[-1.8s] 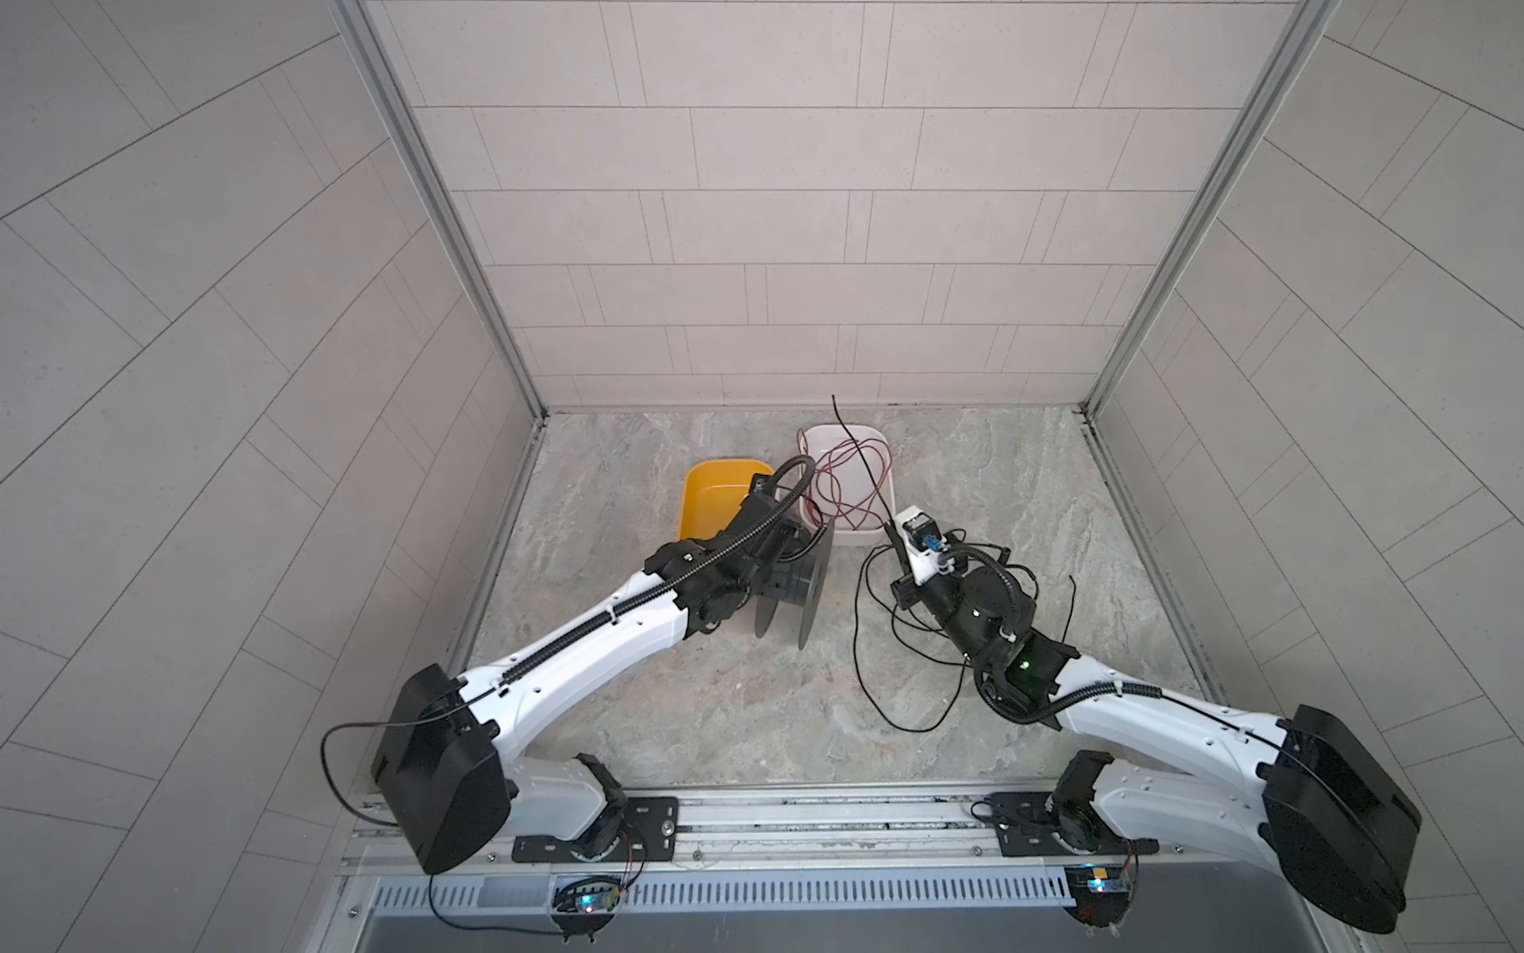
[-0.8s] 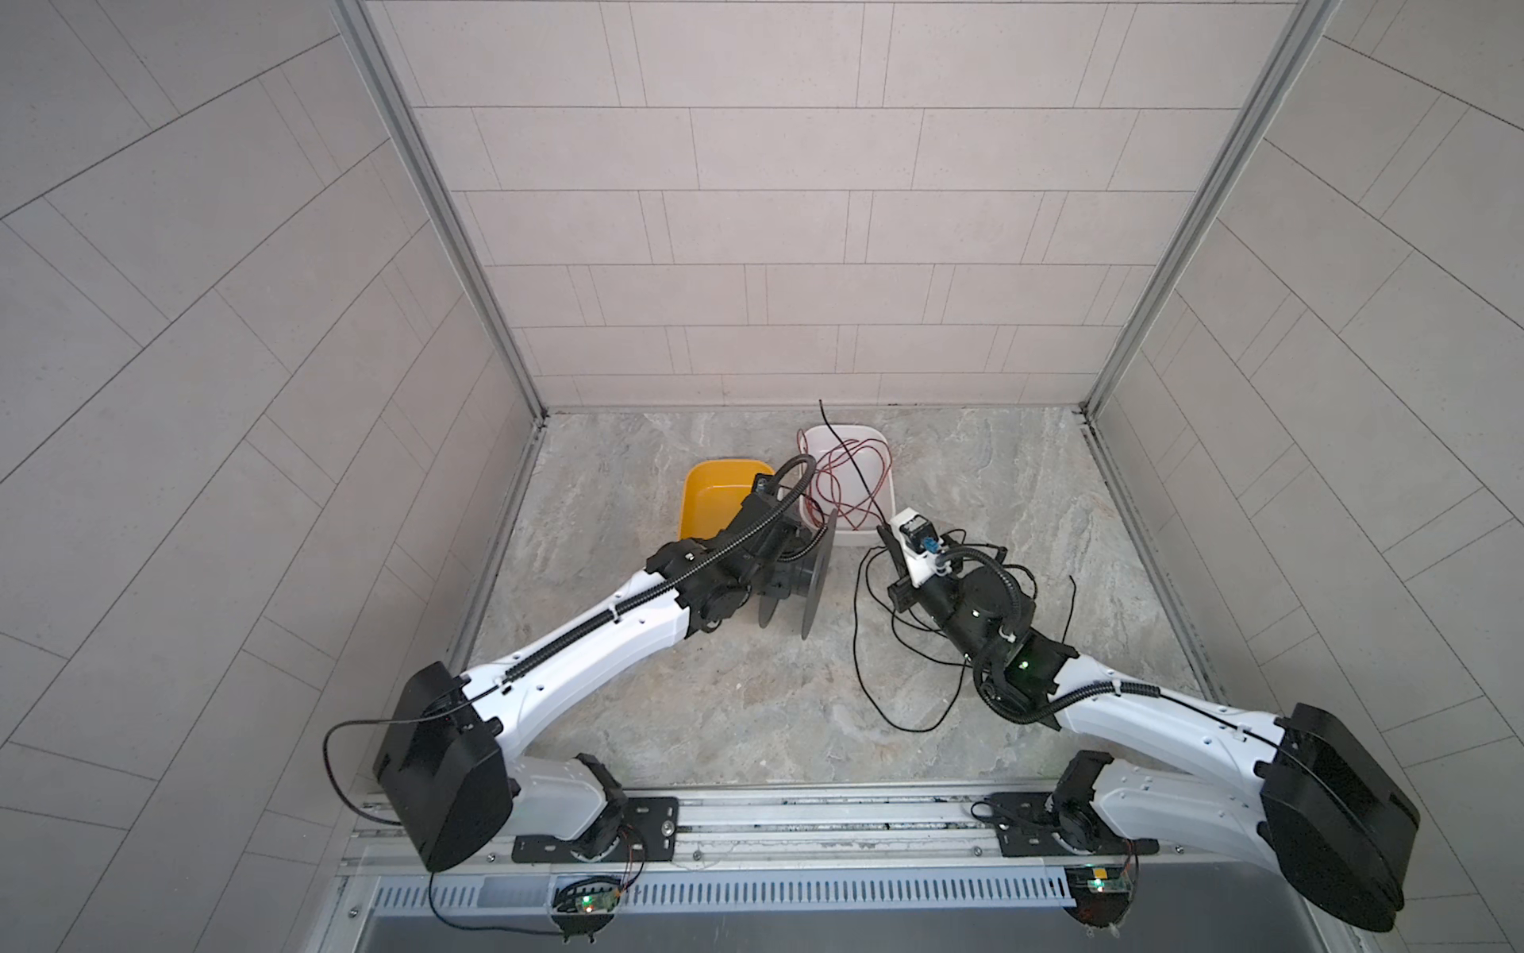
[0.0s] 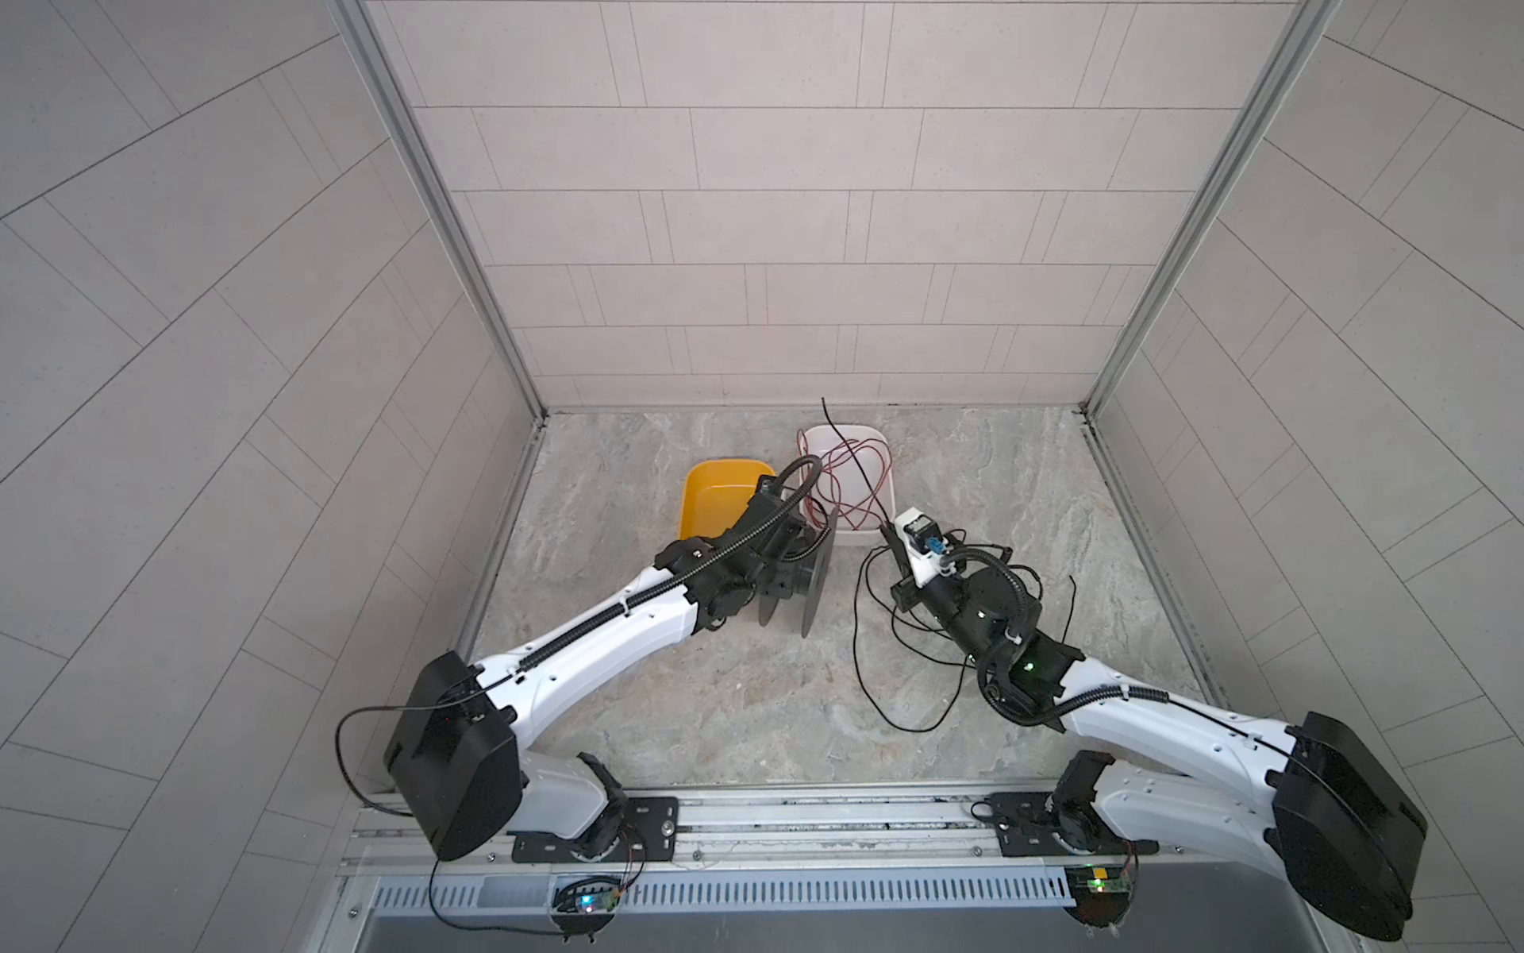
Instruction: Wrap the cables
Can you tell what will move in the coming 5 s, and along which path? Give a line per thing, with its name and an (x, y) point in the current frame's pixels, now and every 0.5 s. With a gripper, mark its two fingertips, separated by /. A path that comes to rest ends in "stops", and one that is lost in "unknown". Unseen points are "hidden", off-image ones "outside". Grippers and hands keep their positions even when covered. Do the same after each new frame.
left gripper: (803, 586)/(798, 562) (781, 565)/(779, 546) (750, 522)/(753, 498) (753, 512)/(762, 488) (756, 521)/(764, 502) (760, 529)/(767, 515) (769, 529)/(774, 517) (776, 522)/(779, 517) stops
right gripper: (881, 527)/(888, 522) (876, 527)/(883, 522) (867, 529)/(874, 524) (843, 541)/(848, 534) (833, 527)/(838, 519) (824, 512)/(829, 505) stops

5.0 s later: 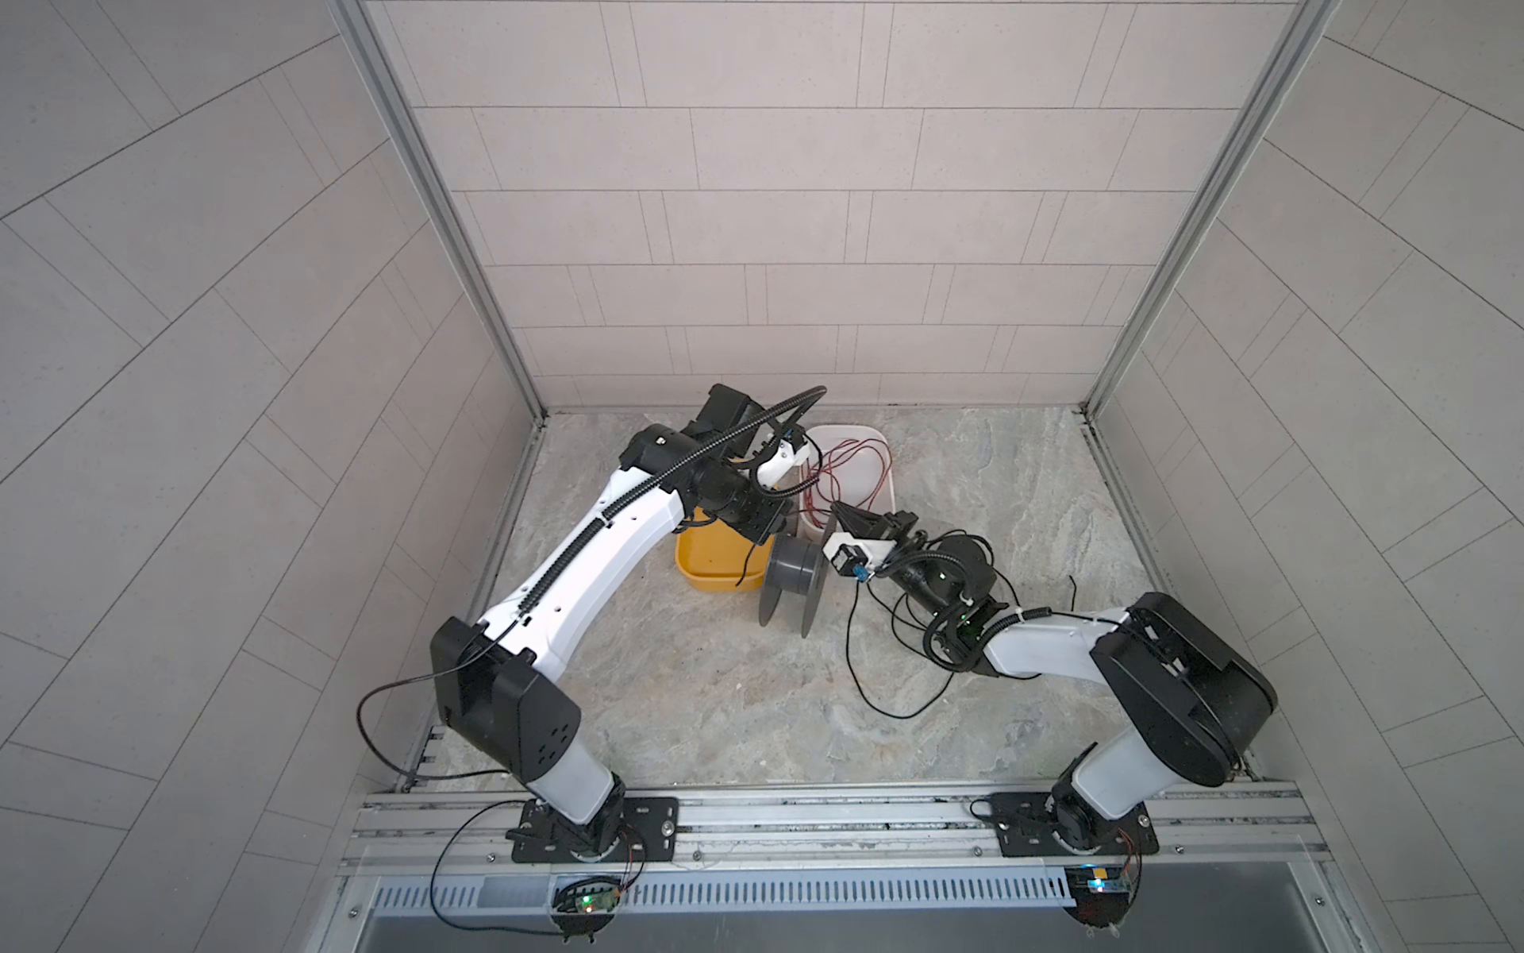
left gripper: (776, 534)/(781, 529) (776, 534)/(781, 529) (780, 549)/(785, 544) (785, 558)/(790, 552) (787, 559)/(791, 552) (788, 558)/(793, 551) (789, 558)/(794, 550) (789, 560)/(793, 552) (786, 566)/(789, 555) (783, 573)/(784, 558) (779, 580)/(779, 562)
right gripper: (831, 507)/(836, 500) (835, 488)/(870, 457) (845, 476)/(884, 459) (850, 480)/(865, 506) (839, 485)/(850, 518) (825, 489)/(838, 519) (818, 490)/(830, 517) (815, 489)/(825, 515) (810, 492)/(822, 517) stops

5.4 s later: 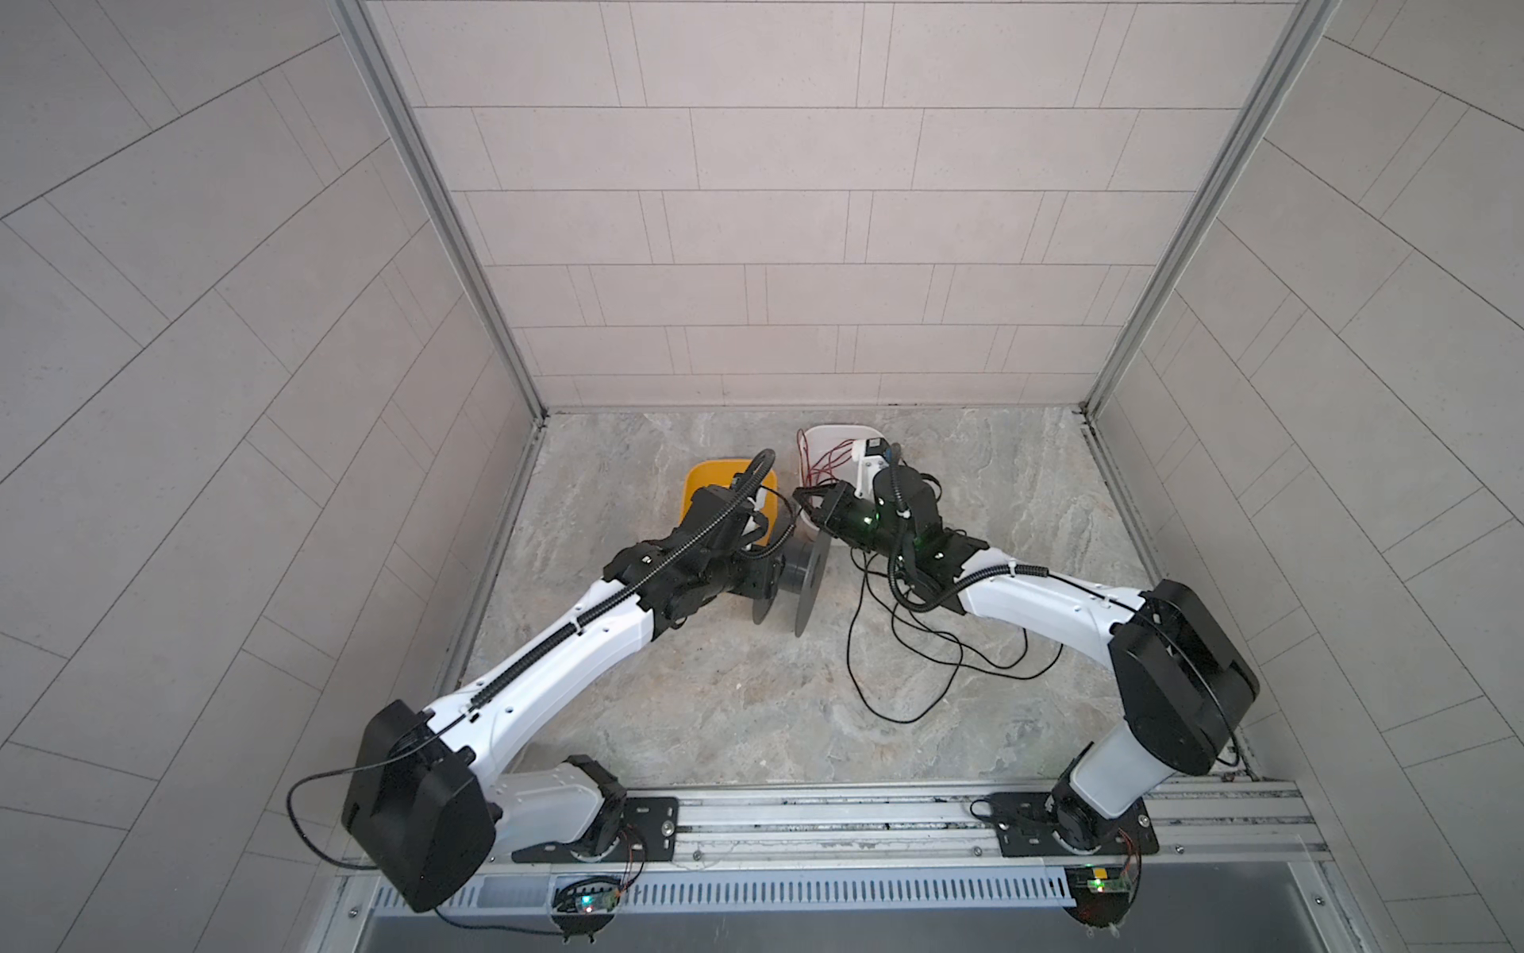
grey cable spool: (793, 567) (791, 571) (787, 573) (782, 574) (778, 565) (769, 536) (771, 512) (782, 493) (776, 478) (764, 463) (745, 443)
left gripper: (776, 586)/(776, 565) (776, 582)/(776, 563) (771, 580)/(772, 562) (764, 578)/(766, 561) (759, 567)/(761, 550) (748, 537)/(751, 521) (744, 514)/(747, 496) (748, 497)/(750, 478) (741, 484)/(743, 465) (731, 473)/(733, 453) (717, 457)/(718, 438)
right gripper: (793, 491)/(807, 512) (791, 487)/(804, 508) (789, 485)/(801, 506) (787, 484)/(799, 504) (799, 480)/(813, 499) (841, 489)/(858, 510) (863, 545)/(880, 569) (853, 592)/(871, 622) (825, 609)/(846, 641) (816, 614)/(832, 634) (811, 615)/(822, 624)

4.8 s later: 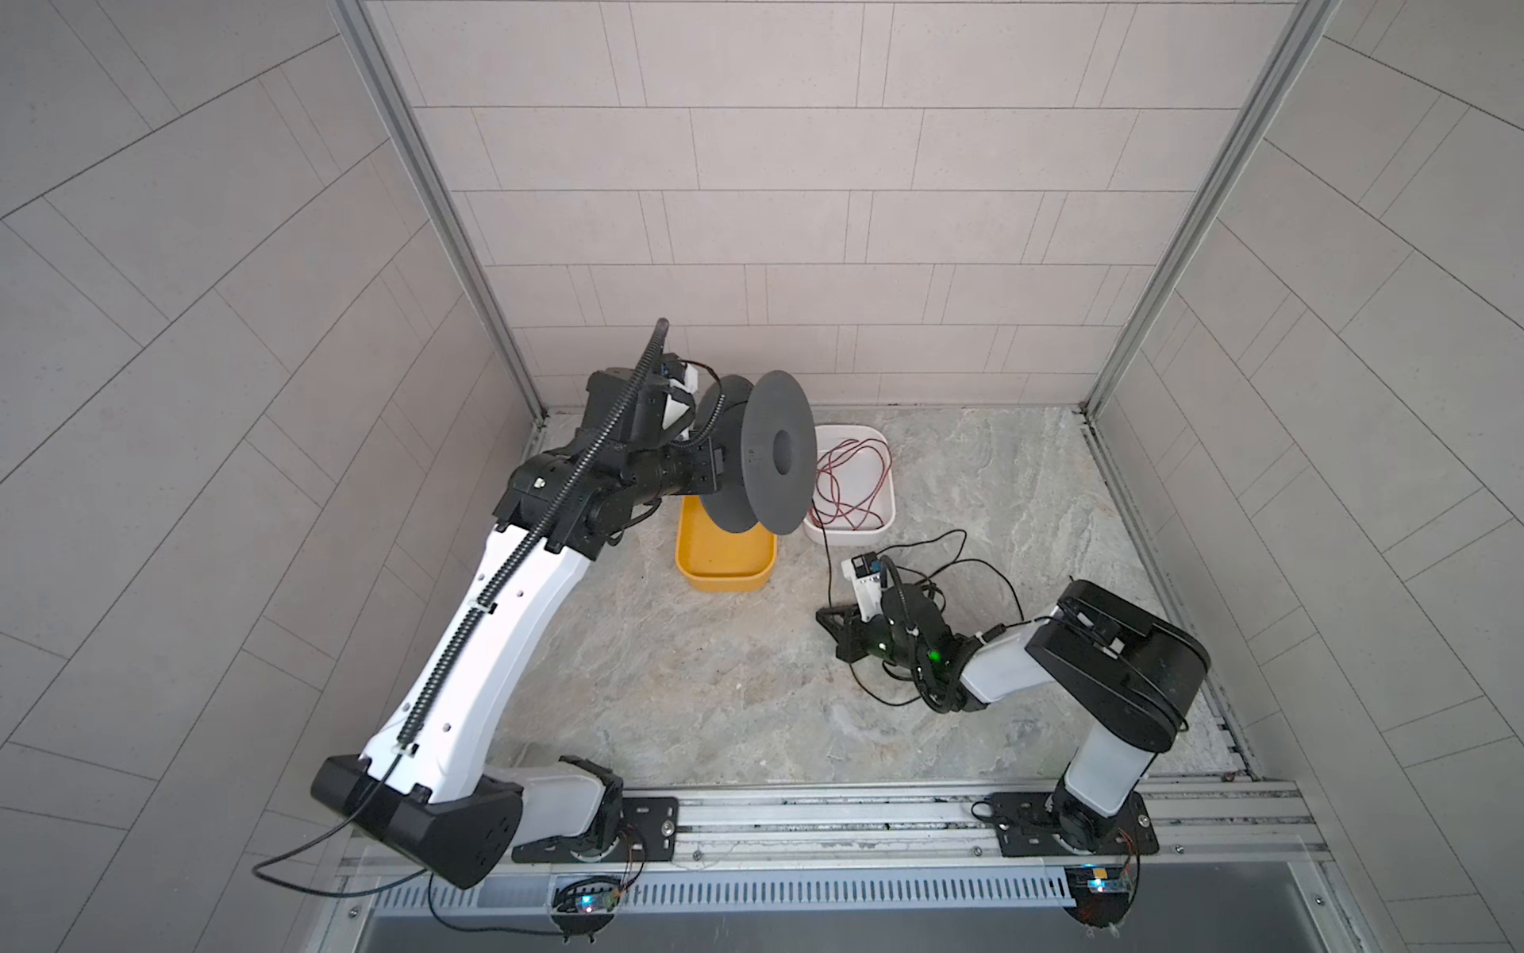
grey cable spool: (755, 453) (724, 424) (707, 415) (721, 439) (744, 468) (751, 481) (758, 499) (764, 512) (769, 518) stops
left gripper: (724, 465)/(726, 446) (702, 441)/(702, 424) (695, 431)/(695, 415) (711, 451)/(711, 434) (734, 475)/(734, 458) (741, 488)/(741, 471) (749, 506)/(751, 489) (755, 519)/(757, 503) stops
right gripper: (814, 615)/(826, 624) (805, 615)/(814, 624) (788, 622)/(798, 627) (793, 609)/(802, 609) (803, 583)/(810, 580) (810, 556)/(818, 551) (823, 526)/(831, 519) (833, 494)/(840, 487) (838, 477)/(845, 470) (842, 470)/(849, 464) (846, 463)/(853, 458)

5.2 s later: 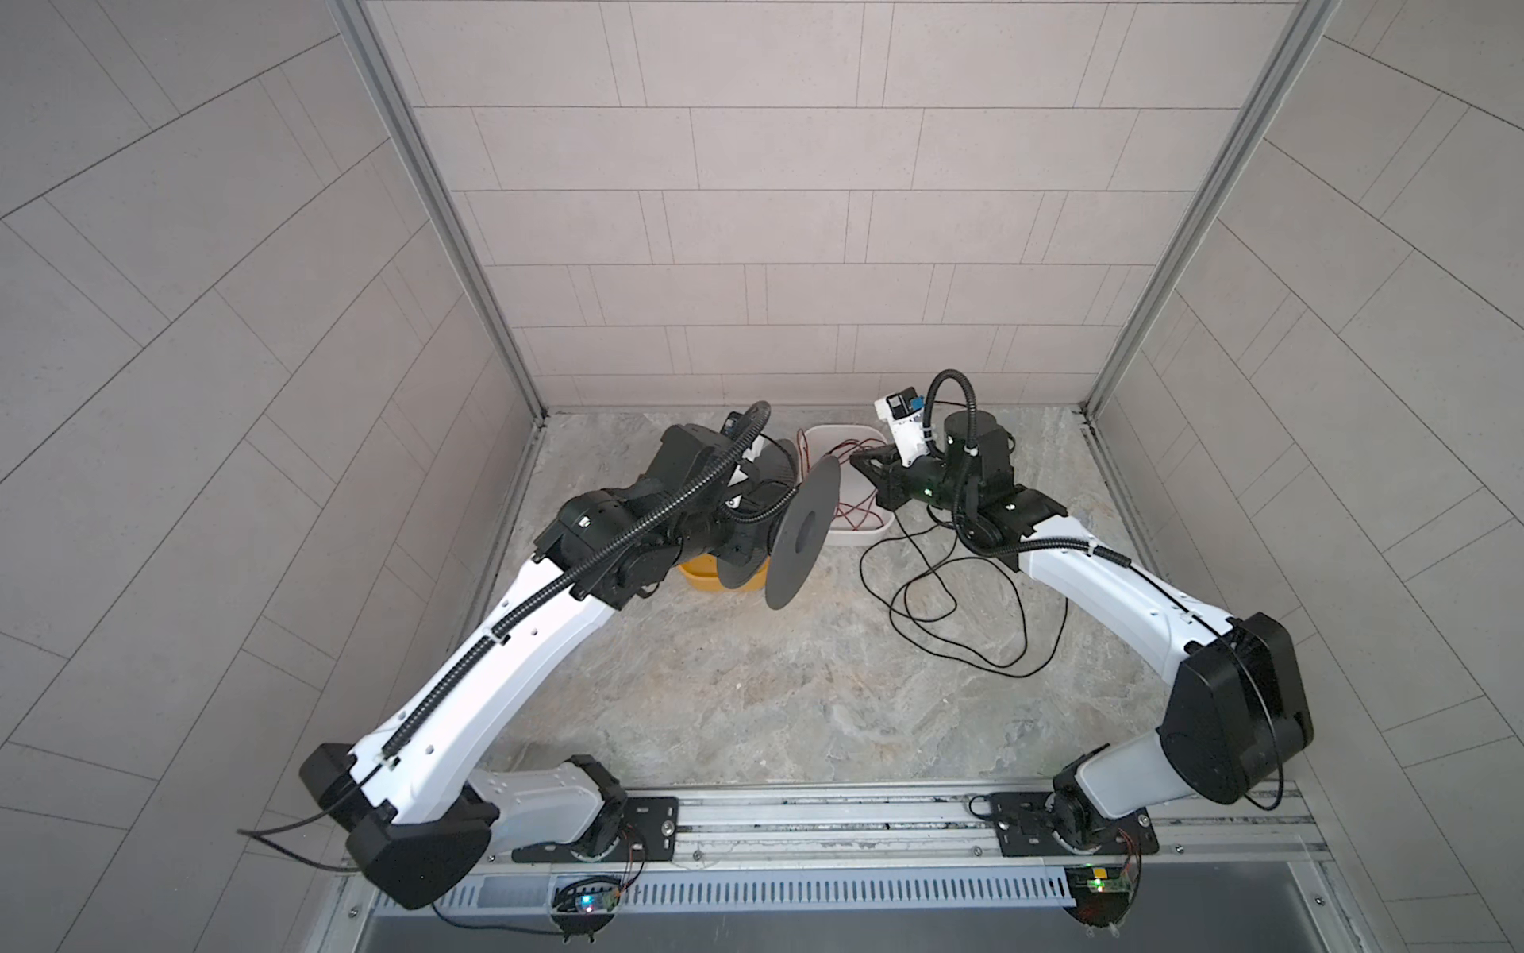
grey cable spool: (776, 524) (779, 498) (769, 472) (753, 453) (736, 431) (731, 429) (725, 441) (719, 453) (736, 460) (760, 479) (771, 491)
black cable: (936, 586) (936, 586) (931, 586) (929, 588) (924, 591) (922, 591) (916, 594) (910, 598) stops
left gripper: (753, 524)/(757, 507) (750, 500)/(753, 481) (738, 476)/(741, 457) (721, 465)/(721, 446) (702, 448)/(700, 429) (702, 446)/(700, 426) (701, 459)/(698, 440) (700, 472)/(695, 453) (719, 476)/(717, 457) (743, 493)/(743, 474) (755, 500)/(755, 481)
right gripper: (848, 460)/(855, 455) (848, 476)/(855, 469) (848, 498)/(855, 491) (860, 512)/(867, 507) (857, 538)/(864, 531) (850, 548)/(857, 541) (826, 569)/(833, 563) (803, 591)/(810, 586) (793, 567)/(800, 560) (781, 548)/(788, 541) (791, 512)/(798, 505)

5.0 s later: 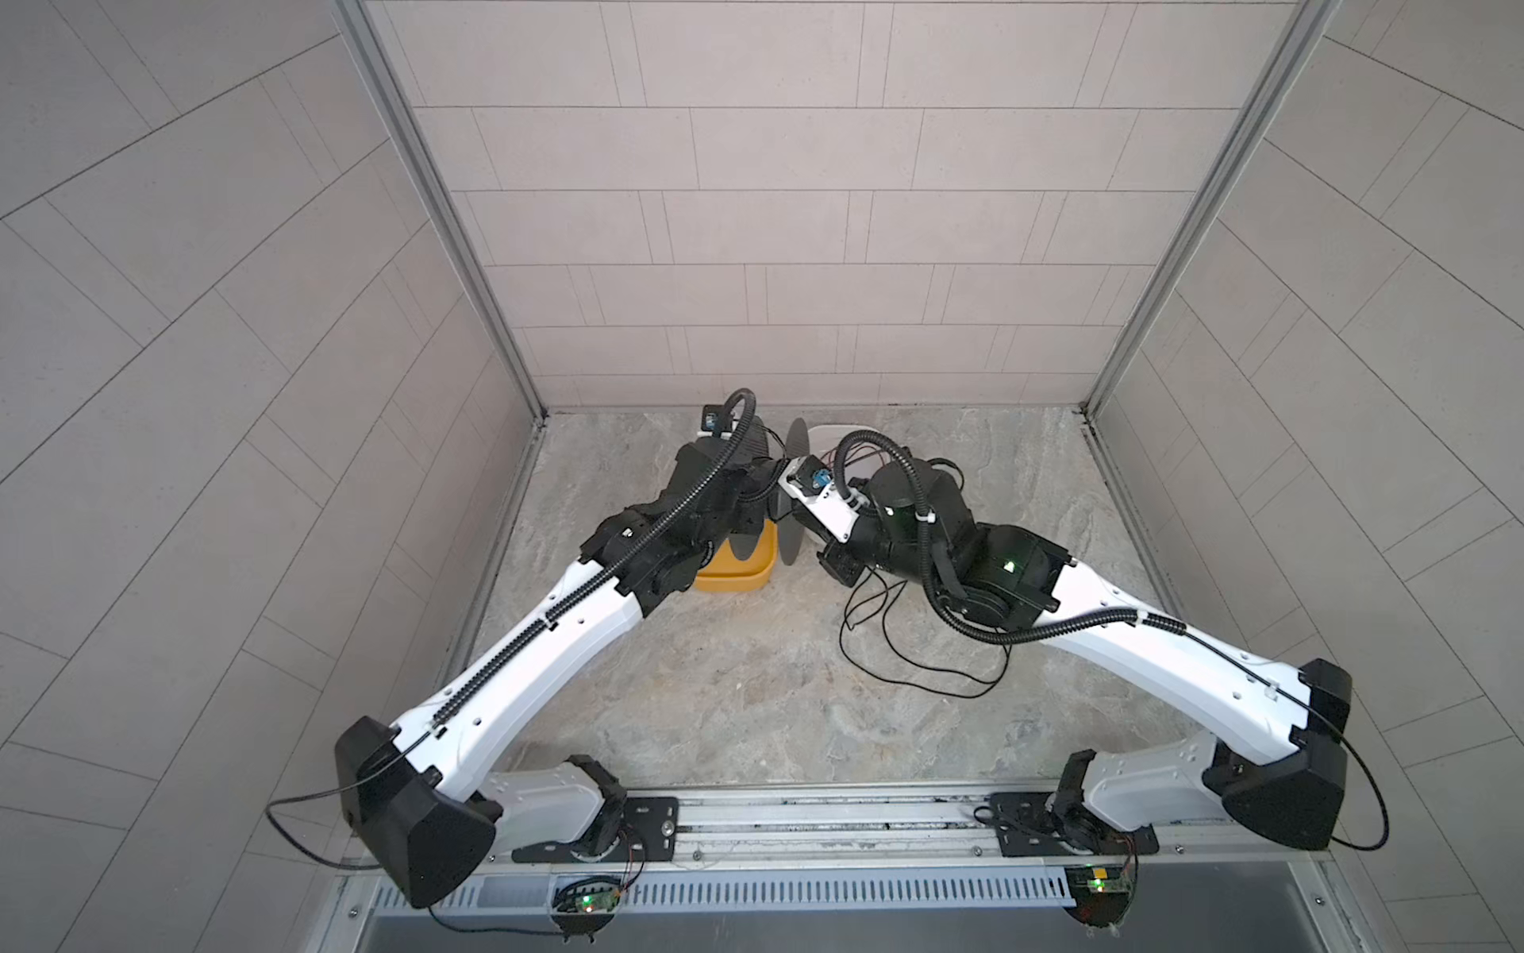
grey cable spool: (771, 491) (776, 512) (776, 517) (776, 524) (778, 524) (771, 513) (761, 499) (757, 484) (754, 471) (745, 465) (738, 465)
left gripper: (755, 500)/(755, 481) (760, 519)/(762, 500) (760, 524)/(762, 505) (757, 529)/(762, 510) (756, 526)/(760, 506) (748, 514)/(751, 495) (736, 503)/(738, 484) (728, 490)/(729, 471) (723, 481)/(722, 462) (717, 481)/(714, 462) (714, 484)/(710, 465)
right gripper: (791, 512)/(798, 505) (807, 479)/(814, 472) (819, 462)/(826, 455) (831, 462)/(838, 457) (850, 474)/(857, 468) (860, 499)/(867, 492) (862, 521)/(869, 515) (858, 531)/(865, 525) (842, 546)/(849, 538) (819, 567)/(826, 560) (805, 581)/(812, 574)

